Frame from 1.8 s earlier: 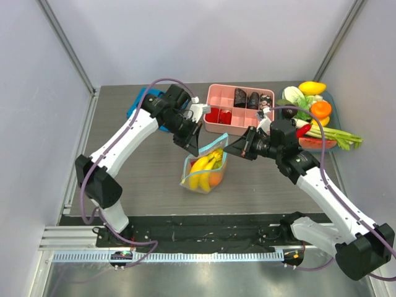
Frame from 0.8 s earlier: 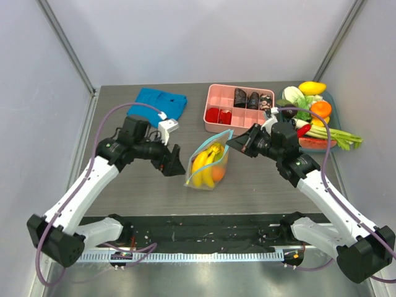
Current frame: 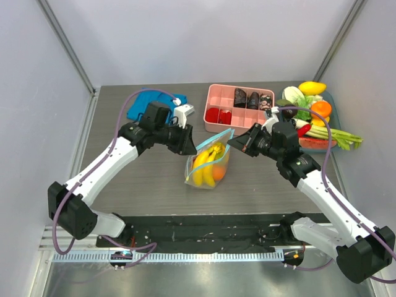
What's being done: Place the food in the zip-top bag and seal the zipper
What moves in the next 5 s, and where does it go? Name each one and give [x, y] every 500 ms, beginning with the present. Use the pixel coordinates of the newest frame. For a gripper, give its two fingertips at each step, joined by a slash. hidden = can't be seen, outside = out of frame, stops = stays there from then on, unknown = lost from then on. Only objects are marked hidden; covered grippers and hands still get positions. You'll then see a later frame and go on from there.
red chili pepper: [299, 133] [299, 133] [299, 133] [299, 133] [299, 133] [299, 133] [299, 133] [293, 127] [251, 113] [228, 134] [217, 155]
robot's right gripper: [229, 142]/[229, 142] [238, 128]/[255, 128] [300, 122]/[313, 120] [310, 125]/[317, 131] [314, 126]/[322, 134] [308, 122]/[317, 129] [305, 127]/[310, 131] [304, 118]/[308, 121] [258, 82]/[263, 82] [216, 130]/[221, 125] [205, 149]/[208, 142]

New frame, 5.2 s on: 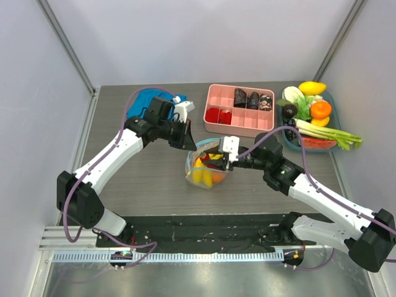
red chili pepper: [213, 161] [217, 166] [214, 165] [214, 165] [213, 165] [213, 167] [212, 171] [212, 173] [212, 172] [210, 169] [206, 168]
robot's left gripper: [196, 148]/[196, 148] [196, 148]/[196, 148] [195, 148]/[196, 148] [196, 149]/[196, 149] [195, 149]/[195, 149] [195, 149]/[195, 149] [195, 149]/[195, 149] [196, 149]/[196, 149] [198, 148]/[198, 148] [159, 132]/[172, 132] [160, 160]/[168, 173]
robot's right gripper: [202, 159]/[203, 152] [205, 167]/[204, 160] [208, 173]/[204, 151] [211, 185]/[206, 169] [209, 173]/[208, 168] [193, 162]/[193, 154] [197, 173]/[197, 171] [198, 170]/[197, 155] [198, 176]/[196, 169] [191, 168]/[191, 168] [187, 163]/[187, 163]

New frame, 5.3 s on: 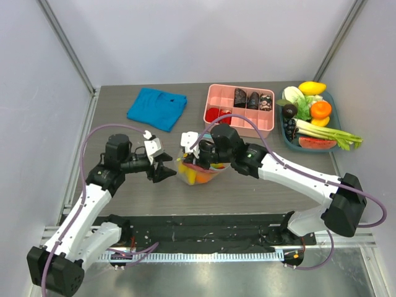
red chili pepper: [204, 168] [201, 167] [201, 167] [200, 167] [200, 168] [198, 167] [198, 171] [198, 170] [198, 170] [197, 168] [195, 166]
robot's left gripper: [172, 159]/[176, 172] [177, 157]/[178, 160] [178, 158]/[178, 158] [178, 159]/[178, 159] [178, 159]/[178, 160] [176, 159]/[176, 160] [175, 160]/[175, 160] [175, 149]/[180, 162] [183, 159]/[184, 159] [178, 154]/[178, 154] [173, 151]/[173, 152]
robot's right gripper: [184, 160]/[184, 160] [183, 159]/[183, 159] [184, 165]/[185, 148] [179, 162]/[177, 146] [177, 159]/[177, 157] [179, 154]/[179, 154] [192, 150]/[192, 149] [192, 152]/[192, 151] [185, 155]/[185, 154] [191, 150]/[191, 149] [216, 149]/[216, 149]

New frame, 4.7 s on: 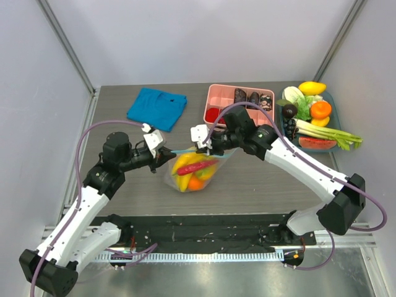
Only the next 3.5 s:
clear zip-top bag with fruit: [196, 168] [197, 165] [199, 162] [201, 153] [202, 165] [204, 174] stops
red chili pepper: [196, 167] [195, 165] [197, 161] [199, 151] [201, 172] [202, 189] stops
robot's left gripper: [175, 153]/[175, 153] [171, 150]/[172, 150] [171, 149]/[171, 150] [171, 141]/[171, 142] [172, 160]/[172, 161] [164, 179]/[165, 198] [154, 159]/[167, 178] [146, 126]/[166, 128]
robot's right gripper: [198, 150]/[198, 149] [227, 151]/[227, 150] [238, 151]/[238, 151] [238, 137]/[238, 137] [239, 163]/[239, 162] [241, 200]/[239, 186] [232, 185]/[238, 163] [246, 127]/[263, 124]

